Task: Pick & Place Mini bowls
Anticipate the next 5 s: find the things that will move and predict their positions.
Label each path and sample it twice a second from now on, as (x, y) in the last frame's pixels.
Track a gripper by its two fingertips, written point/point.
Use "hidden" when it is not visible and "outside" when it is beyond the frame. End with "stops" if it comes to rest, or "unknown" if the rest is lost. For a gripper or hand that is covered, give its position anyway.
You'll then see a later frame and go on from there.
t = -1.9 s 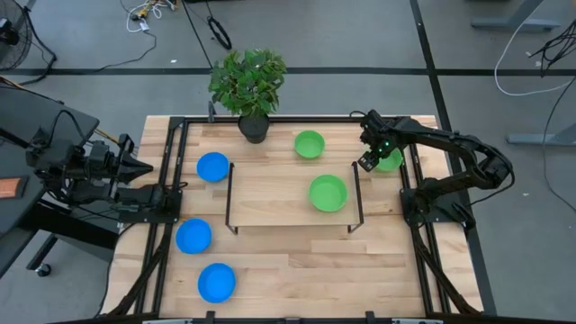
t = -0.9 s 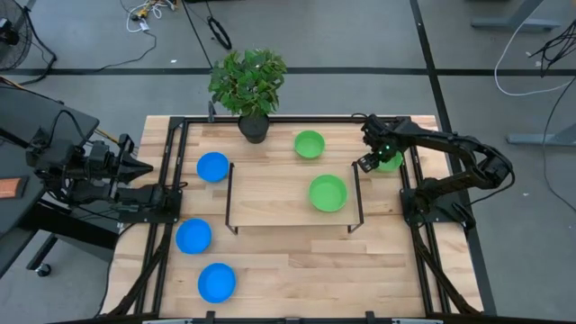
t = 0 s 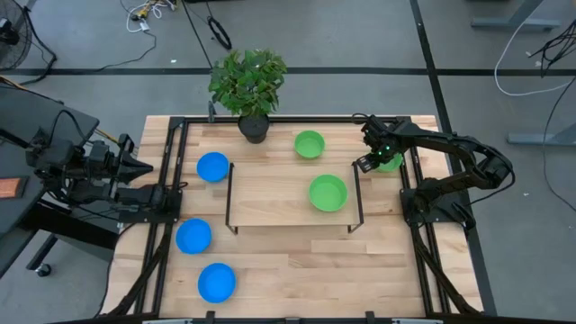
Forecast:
green mini bowl: (387, 157) (388, 157) (389, 157) (388, 152) (387, 130) (372, 129) (347, 148) (338, 168) (330, 184) stops
robot's right gripper: (369, 163)/(374, 161) (370, 163)/(373, 161) (371, 162)/(372, 162) (374, 157)/(374, 157) (378, 137)/(378, 137) (371, 144)/(371, 144) (352, 166)/(352, 166) (337, 185)/(337, 185) (339, 203)/(339, 203) stops

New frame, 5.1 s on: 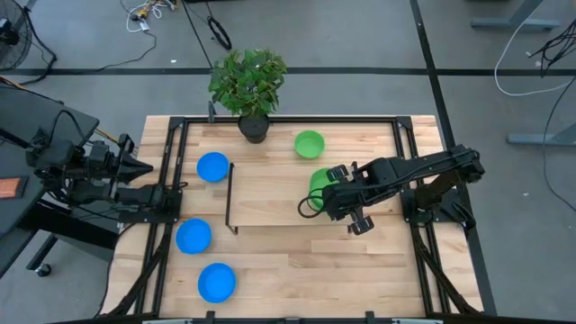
robot's right gripper: (337, 205)/(337, 205) (336, 206)/(336, 206) (336, 208)/(335, 205) (338, 211)/(335, 204) (343, 211)/(341, 201) (323, 214)/(324, 210) (322, 203)/(322, 203) (329, 199)/(329, 199) stops

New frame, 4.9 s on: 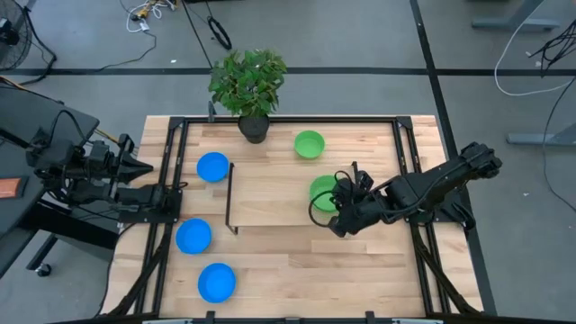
robot's right gripper: (330, 199)/(330, 199) (331, 203)/(331, 203) (332, 209)/(332, 209) (332, 206)/(332, 206) (330, 189)/(330, 189) (325, 156)/(325, 156) (324, 125)/(324, 125) (323, 118)/(323, 118) (317, 125)/(319, 123) (317, 127)/(322, 123) (316, 133)/(323, 128)

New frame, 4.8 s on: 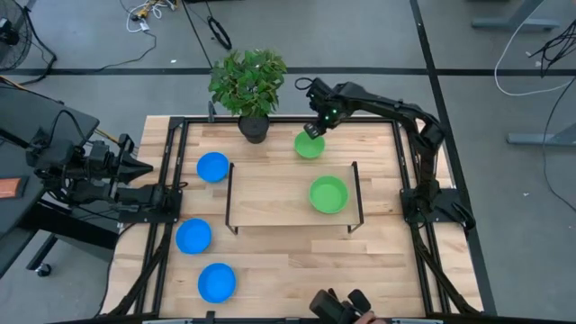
robot's right gripper: (315, 131)/(323, 126) (315, 133)/(323, 129) (314, 132)/(322, 128) (320, 138)/(328, 135) (319, 139)/(328, 136) (316, 140)/(324, 138) (317, 142)/(325, 140) (319, 142)/(323, 141) (321, 141)/(322, 141) (322, 141)/(322, 141) (324, 132)/(324, 132)

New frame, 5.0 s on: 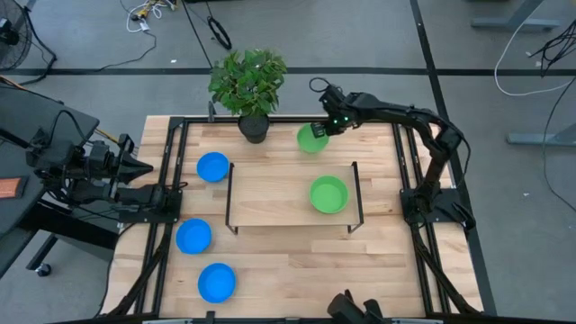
green mini bowl: (312, 138) (320, 130) (329, 125) (339, 128) (339, 151) (339, 173) (337, 188) (334, 189) (330, 190) stops
robot's right gripper: (324, 132)/(324, 132) (330, 121)/(330, 121) (343, 119)/(343, 119) (353, 118)/(353, 118) (357, 129)/(357, 129) (355, 159)/(355, 159) (343, 173)/(343, 173) (336, 175)/(336, 175) (334, 172)/(334, 172) stops

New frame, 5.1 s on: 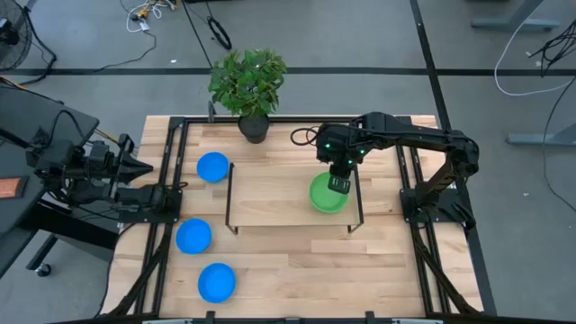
robot's right gripper: (331, 175)/(332, 172) (331, 180)/(333, 171) (336, 180)/(337, 170) (331, 177)/(331, 177) (330, 183)/(330, 183) (327, 178)/(327, 178) (326, 178)/(326, 178) (322, 181)/(322, 181) (318, 174)/(318, 174) stops

